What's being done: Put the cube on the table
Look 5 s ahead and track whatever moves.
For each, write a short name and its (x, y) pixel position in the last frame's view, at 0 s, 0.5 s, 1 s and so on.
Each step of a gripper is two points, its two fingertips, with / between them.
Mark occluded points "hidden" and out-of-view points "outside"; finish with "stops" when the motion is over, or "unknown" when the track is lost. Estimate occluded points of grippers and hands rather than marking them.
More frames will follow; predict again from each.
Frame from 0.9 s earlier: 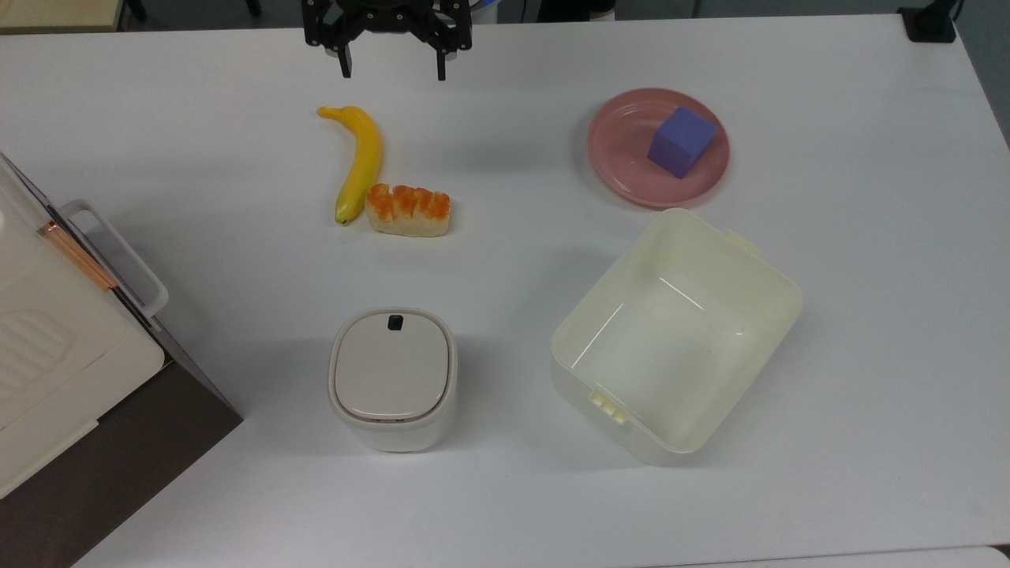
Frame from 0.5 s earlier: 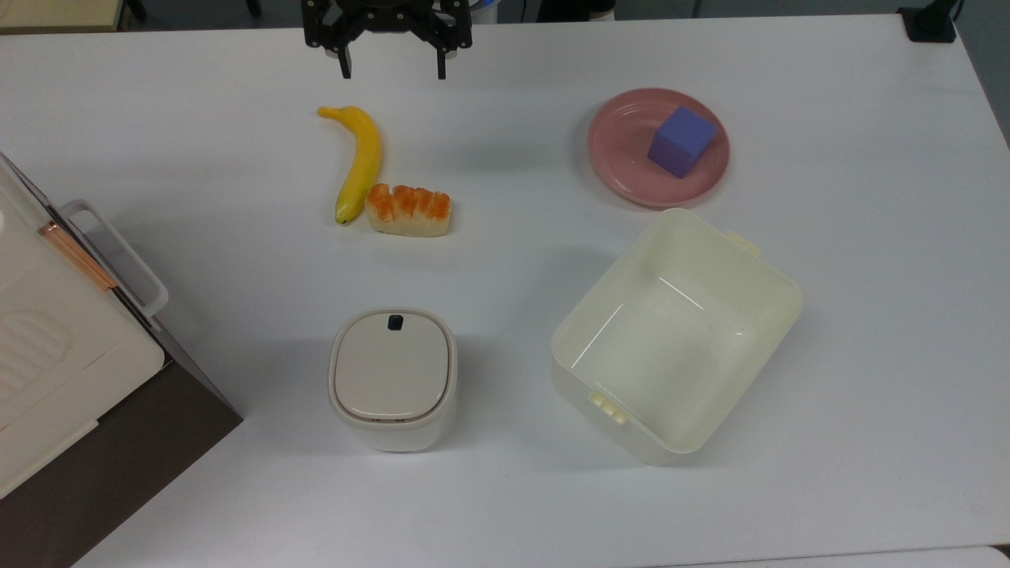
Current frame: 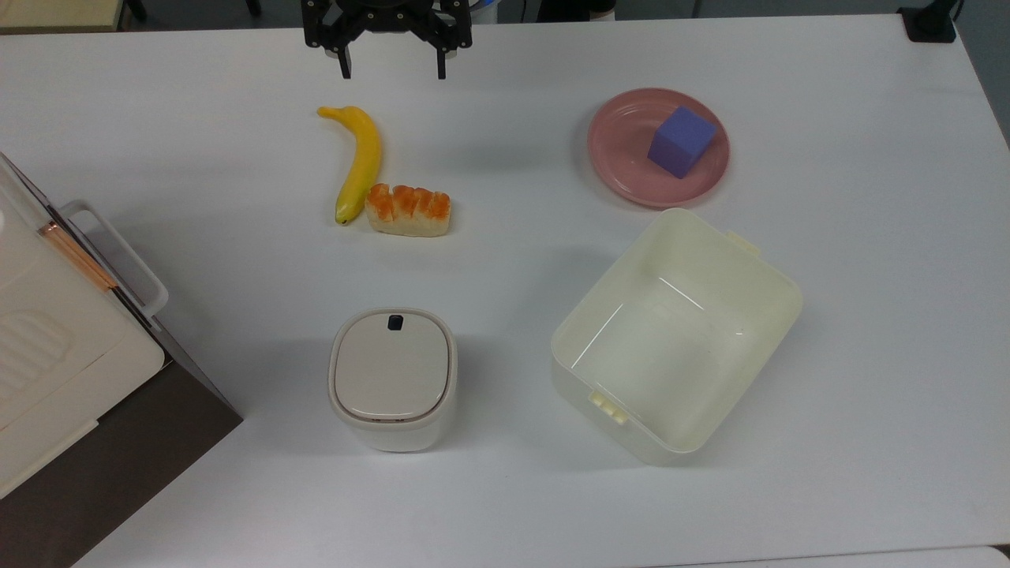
blue cube: (682, 142) (682, 142) (682, 142) (682, 142) (682, 142) (682, 142) (682, 142) (682, 142) (680, 145) (684, 138) (643, 151)
gripper: (350, 73)/(436, 73) (347, 71)/(434, 72) (347, 72)/(432, 72) (347, 72)/(434, 72) (425, 84)/(509, 75) (552, 85)/(622, 62) (621, 108)/(674, 77) (648, 127)/(692, 93) (652, 146)/(693, 113) (667, 142)/(691, 123) (633, 139)/(663, 121)

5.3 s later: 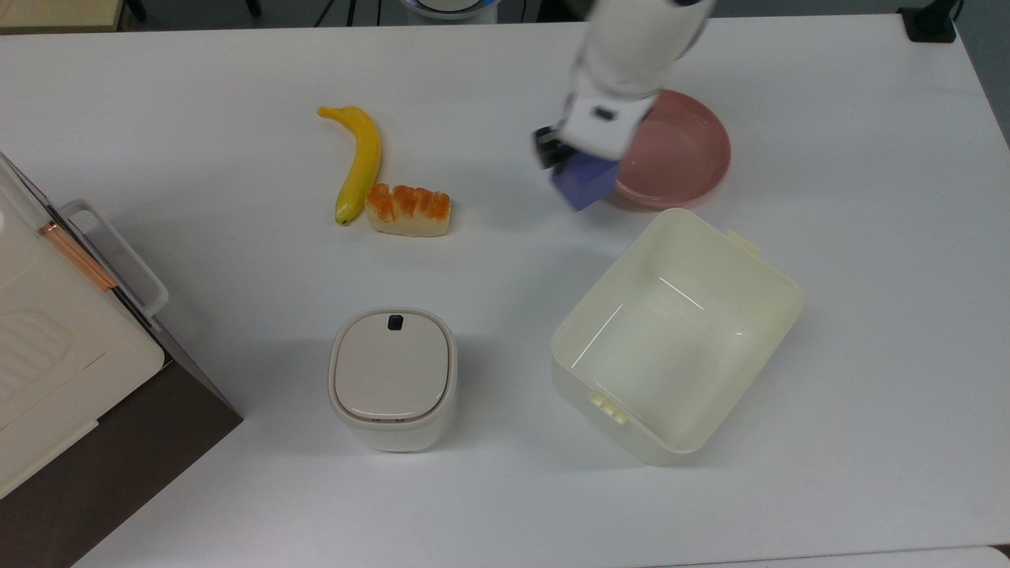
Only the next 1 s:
blue cube: (585, 177) (516, 266) (503, 302)
gripper: (564, 164)/(599, 149) (440, 203)/(504, 191) (384, 178)/(464, 171)

